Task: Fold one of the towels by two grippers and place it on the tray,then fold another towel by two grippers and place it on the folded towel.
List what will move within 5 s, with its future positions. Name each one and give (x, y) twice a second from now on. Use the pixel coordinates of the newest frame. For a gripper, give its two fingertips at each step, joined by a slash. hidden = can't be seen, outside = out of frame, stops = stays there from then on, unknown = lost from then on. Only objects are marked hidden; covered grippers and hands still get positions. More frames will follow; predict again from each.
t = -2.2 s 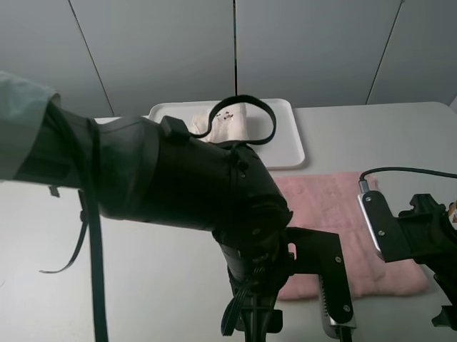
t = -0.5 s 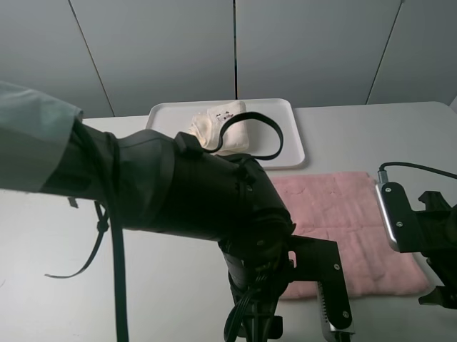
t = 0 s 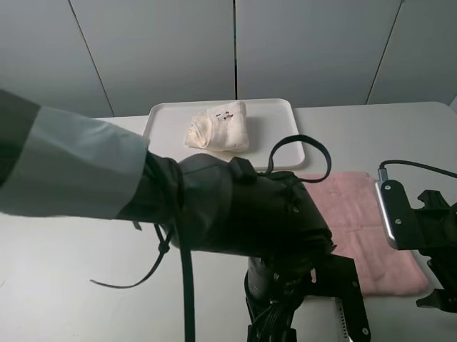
left gripper: (266, 326)/(266, 284) (270, 323)/(271, 283) (271, 320)/(272, 282) (272, 317)/(274, 280) stops
right gripper: (416, 303)/(427, 262) (418, 304)/(428, 263) (419, 304)/(429, 263) (421, 304)/(430, 264) (422, 304)/(431, 264) (425, 313)/(430, 272) (429, 322)/(430, 280) (432, 330)/(430, 288) (425, 319)/(423, 279) (418, 307)/(418, 275) (413, 295)/(412, 280)

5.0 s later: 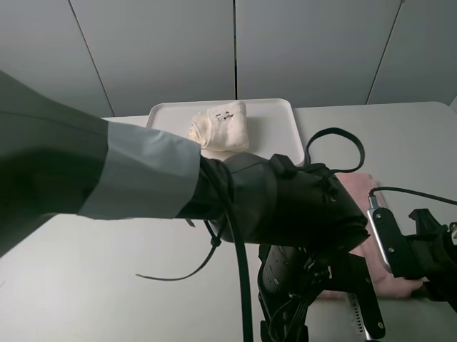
pink towel: (334, 237) (333, 237) (332, 238) (333, 238) (335, 240) (334, 240) (334, 230) (334, 219) (332, 211) (333, 202) (332, 200)
left gripper: (273, 314)/(274, 279) (273, 310)/(274, 283) (274, 300)/(274, 290) (274, 294)/(274, 289) (275, 286)/(275, 281) (277, 266)/(277, 262) (274, 245)/(274, 241) (273, 227)/(271, 223) (273, 213)/(272, 209) (271, 191)/(270, 186) (271, 187)/(269, 183)
right gripper: (412, 294)/(412, 281) (408, 288)/(408, 280) (407, 286)/(406, 280) (408, 285)/(406, 279) (412, 284)/(410, 277) (410, 267)/(409, 261) (410, 242)/(409, 237) (410, 219)/(410, 215) (391, 213)/(390, 208) (374, 198)/(373, 193) (367, 189)/(366, 184)

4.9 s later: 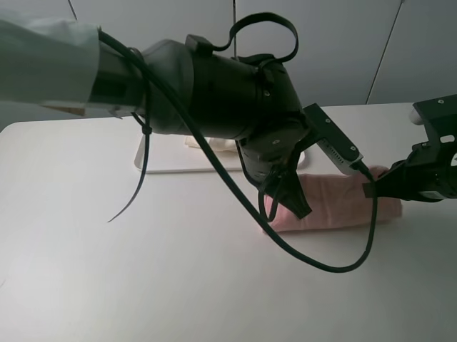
left gripper: (271, 188)/(269, 184) (271, 182)/(269, 178) (266, 185)/(270, 186) (255, 182)/(274, 197) (224, 183)/(260, 201) (223, 182)/(267, 191) (226, 188)/(270, 193) (226, 195)/(270, 198) (227, 202)/(271, 203) stops
right gripper: (365, 191)/(363, 186) (379, 181)/(377, 176) (383, 176)/(379, 169) (387, 177)/(377, 165) (390, 145)/(399, 140) (382, 145)/(429, 138) (377, 150)/(432, 145) (373, 152)/(428, 152) (368, 155)/(423, 158) (357, 162)/(412, 160) (363, 167)/(416, 160)

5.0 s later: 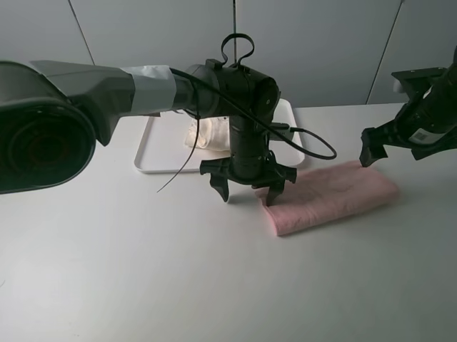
pink towel: (328, 197) (324, 199) (321, 200) (320, 200) (320, 201) (320, 201) (319, 201) (319, 202) (318, 198) (310, 196) (301, 200)
left gripper: (226, 202)/(268, 206) (222, 197)/(263, 207) (219, 194)/(260, 208) stops
right gripper: (363, 167)/(416, 160) (365, 180)/(414, 170) (363, 187)/(405, 179) (359, 189)/(393, 182) (357, 191)/(386, 182) (355, 194)/(380, 182) (356, 195)/(366, 186) (358, 195)/(366, 187) (348, 182)/(355, 176) (331, 178)/(336, 173) (314, 188)/(318, 182)

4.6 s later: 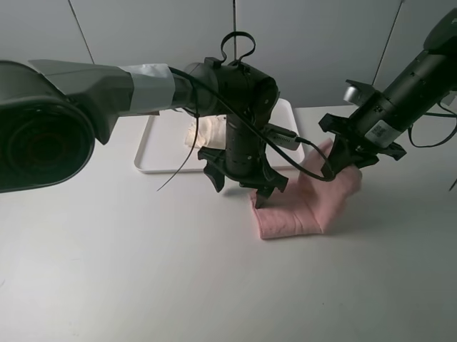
pink towel: (308, 196) (298, 201) (290, 202) (288, 202) (284, 200) (279, 195) (270, 192) (261, 194) stops
left gripper: (218, 192)/(257, 208) (218, 194)/(256, 209) (217, 195)/(256, 209) (217, 196)/(256, 209) (214, 178)/(254, 186) (213, 158)/(254, 160) (216, 144)/(257, 143) (217, 142)/(257, 140) (213, 138)/(252, 134) (215, 138)/(253, 134) (217, 137)/(255, 133)
right gripper: (326, 177)/(331, 172) (310, 192)/(313, 186) (293, 192)/(296, 187) (284, 189)/(287, 184) (284, 186)/(286, 181) (283, 179)/(284, 173) (271, 166)/(278, 169) (255, 160)/(280, 179) (269, 180)/(298, 194) (263, 184)/(291, 200) (265, 193)/(286, 204)

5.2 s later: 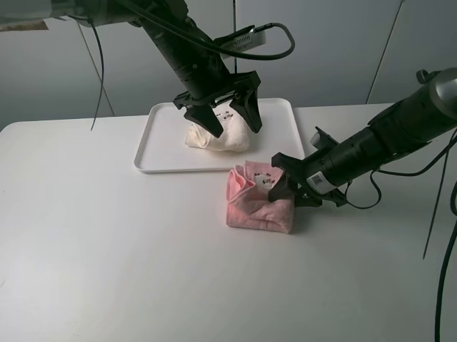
pink towel: (261, 197) (237, 191) (212, 144) (185, 127) (189, 114) (195, 103) (197, 100) (200, 106) (204, 111) (212, 114) (218, 117)
left gripper: (219, 137)/(257, 133) (225, 131)/(263, 125) (218, 100)/(259, 91) (190, 82)/(229, 77) (198, 86)/(235, 79) (206, 90)/(242, 81) (206, 90)/(242, 81) (206, 90)/(242, 82) (207, 90)/(243, 83) (206, 90)/(240, 84) (197, 83)/(231, 77)
right gripper: (269, 199)/(280, 204) (249, 186)/(254, 190) (225, 134)/(228, 139) (198, 115)/(201, 121) (197, 99)/(200, 104) (202, 86)/(204, 91) (206, 85)/(208, 90) (209, 93)/(212, 98) (213, 101)/(216, 106) (217, 102)/(237, 108) (232, 93)/(269, 94)

